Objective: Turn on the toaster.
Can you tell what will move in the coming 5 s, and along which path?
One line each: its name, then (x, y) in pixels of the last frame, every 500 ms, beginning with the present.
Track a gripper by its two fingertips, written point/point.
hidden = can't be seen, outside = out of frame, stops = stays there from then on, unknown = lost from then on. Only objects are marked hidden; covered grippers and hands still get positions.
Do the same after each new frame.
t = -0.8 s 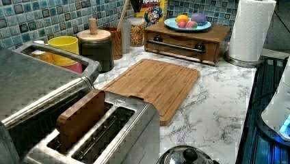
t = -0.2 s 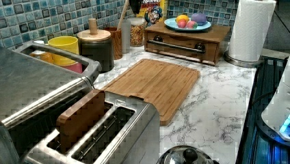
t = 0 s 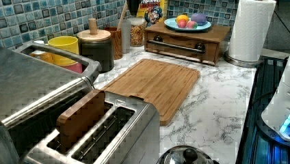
brown toy toast slice: (82, 121) (82, 121) (82, 121) (82, 121) (82, 121) (82, 121) (82, 121) (82, 121) (82, 128) (84, 140) (85, 142)
black robot gripper: (132, 14)/(135, 13) (127, 34)/(129, 33) (126, 52)/(128, 51) (132, 67)/(134, 65) (138, 82)/(140, 80) (145, 93)/(147, 92) (143, 100)/(145, 98) (137, 100)/(139, 98) (136, 108)/(138, 106) (134, 120)/(136, 119) (133, 122)/(135, 121)

